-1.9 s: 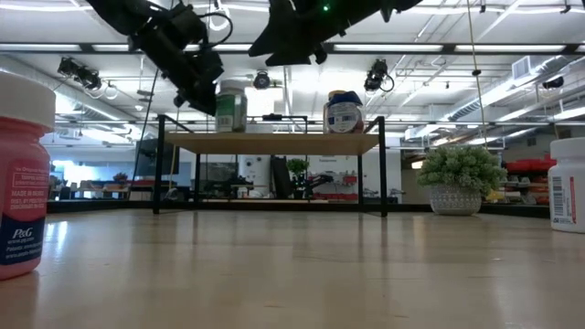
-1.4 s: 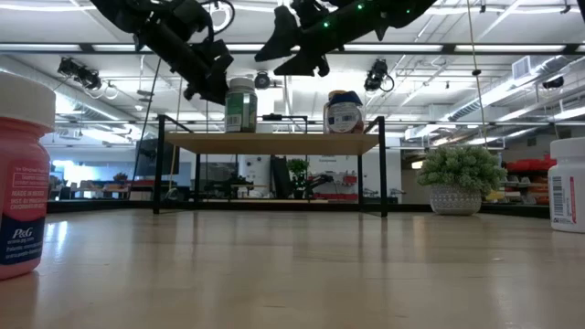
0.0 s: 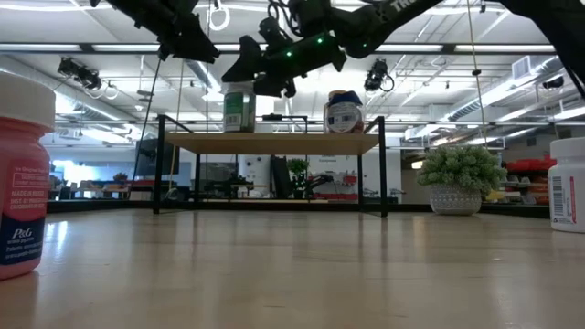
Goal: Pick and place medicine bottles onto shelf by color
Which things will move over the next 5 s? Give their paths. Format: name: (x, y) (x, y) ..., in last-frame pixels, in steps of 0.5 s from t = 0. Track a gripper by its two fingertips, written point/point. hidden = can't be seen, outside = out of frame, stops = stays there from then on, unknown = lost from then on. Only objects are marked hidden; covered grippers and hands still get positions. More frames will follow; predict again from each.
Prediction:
green-labelled bottle with white cap: (239, 107) (239, 107) (248, 106) (285, 103) (285, 103) (288, 98) (287, 107) (288, 110) (286, 112) stops
robot's right gripper: (222, 79)/(243, 91) (227, 83)/(245, 93) (236, 86)/(250, 92) (277, 85)/(292, 92) (271, 83)/(286, 89) (277, 82)/(294, 87) (274, 88)/(293, 93) (280, 89)/(300, 94) (276, 96)/(297, 100) (278, 97)/(298, 101) (277, 98)/(301, 102)

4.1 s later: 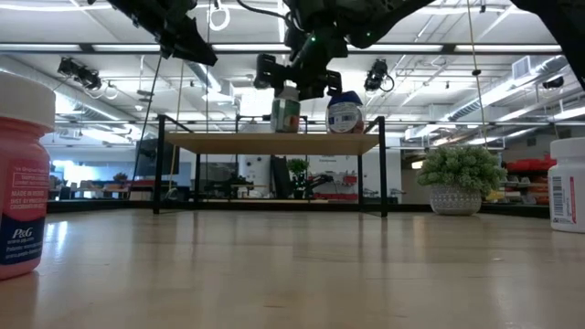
robot's left gripper: (214, 64)/(217, 61) (212, 66)/(215, 63) (211, 68)/(214, 65) (209, 71)/(211, 68) (208, 72)/(210, 69) (206, 74)/(208, 71) (206, 74)/(208, 71) (198, 78)/(199, 76) (188, 42)/(188, 36) (194, 16)/(192, 7) outside
robot's right gripper: (276, 96)/(296, 100) (279, 98)/(299, 101) (276, 98)/(301, 101) (275, 92)/(301, 90) (258, 78)/(285, 79) (257, 97)/(282, 101) (258, 100)/(282, 102) (227, 85)/(250, 92) outside/(198, 37) outside/(195, 13) outside/(102, 48)

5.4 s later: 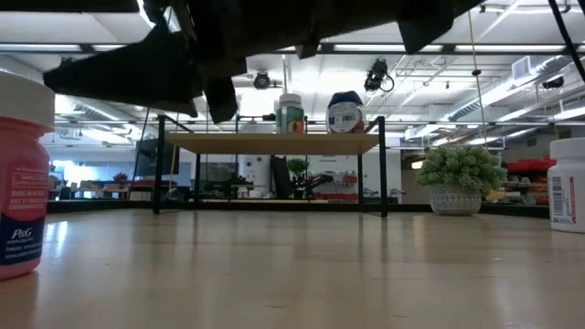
pink bottle with white cap: (0, 175) (0, 175) (0, 175) (0, 175) (0, 175) (0, 175) (0, 175) (57, 144) (153, 91) (210, 98) (268, 105)
robot's left gripper: (199, 0)/outside (199, 0)/outside (199, 0)/outside (199, 1)/outside (199, 1)/outside (198, 5)/outside (197, 6)/outside (197, 7)/outside (198, 4)/outside (190, 13)/(186, 6) (192, 10)/(188, 3)
robot's right gripper: outside/(52, 86) outside/(48, 98) outside/(44, 96) outside/(49, 114) outside/(49, 105) outside/(23, 156) outside/(12, 140) outside/(23, 118) (134, 69)/(165, 80) (239, 62)/(258, 68) (270, 94)/(287, 97)

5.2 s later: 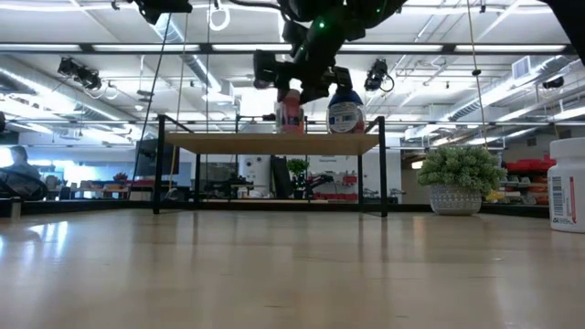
pink bottle with white cap: (291, 108) (290, 109) (290, 109) (290, 110) (264, 119) (204, 187) (128, 208) (48, 207) (0, 207) stops
robot's left gripper: (192, 9)/(189, 2) (192, 10)/(188, 3) (190, 13)/(187, 6) (189, 15)/(185, 8) (178, 30)/(174, 23) (169, 42)/(166, 34) (147, 81)/(143, 72) (90, 108)/(74, 97) (57, 107)/(40, 78) outside outside
robot's right gripper: (279, 101)/(296, 104) (278, 105)/(296, 108) (279, 107)/(297, 110) (274, 107)/(300, 111) (249, 84)/(279, 90) (232, 94)/(259, 100) (193, 71)/(219, 102) (140, 137)/(177, 160) (144, 142)/(173, 154) (162, 162)/(183, 163) (172, 172)/(190, 171)

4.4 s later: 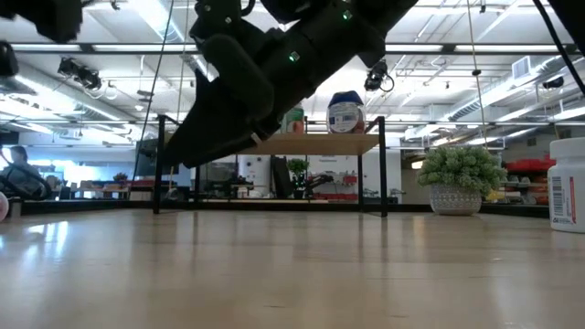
pink bottle with white cap: (0, 207) (0, 207) (0, 207) (1, 208) (11, 210) (57, 211) (125, 211) (189, 211) (243, 211) (297, 211) (342, 211)
small white medicine bottle: hidden hidden hidden hidden hidden (84, 103) (189, 78) (214, 109) hidden hidden hidden
robot's left gripper: outside outside outside outside outside (87, 73)/(74, 61) (187, 67)/(185, 62) (230, 100)/(231, 99) (232, 112)/(232, 111) (236, 112)/(235, 110) (228, 119)/(228, 118)
robot's right gripper: (161, 161)/(183, 163) (169, 169)/(187, 168) (181, 182)/(200, 182) (182, 184)/(202, 184) (190, 191)/(207, 189) (209, 171)/(224, 176) (226, 157)/(240, 164) (214, 151)/(237, 159) stops

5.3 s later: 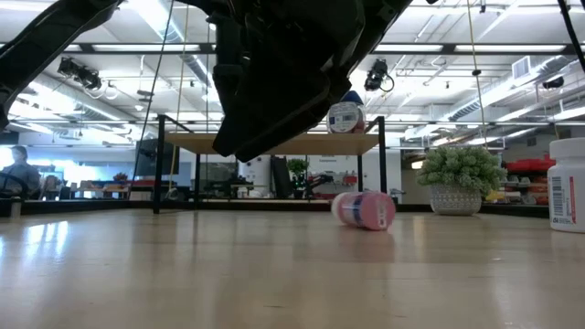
pink bottle with white cap: (365, 210) (405, 210) (439, 210) (476, 210) (509, 210) (537, 209) (565, 209) (576, 209) stops
robot's left gripper: (227, 119)/(227, 118) (229, 118)/(228, 118) (228, 118)/(226, 119) (228, 107)/(226, 108) (224, 69)/(226, 69) (216, 52)/(218, 48) (229, 55)/(231, 49) (233, 58)/(233, 49) (230, 45)/(228, 36) stops
robot's right gripper: (219, 151)/(239, 159) (219, 151)/(239, 159) (219, 151)/(239, 159) (219, 151)/(239, 159) (222, 156)/(244, 159) (250, 151)/(275, 151) (368, 110)/(379, 114) (493, 103)/(493, 100) (557, 109)/(565, 114) (572, 143)/outside (576, 158)/outside

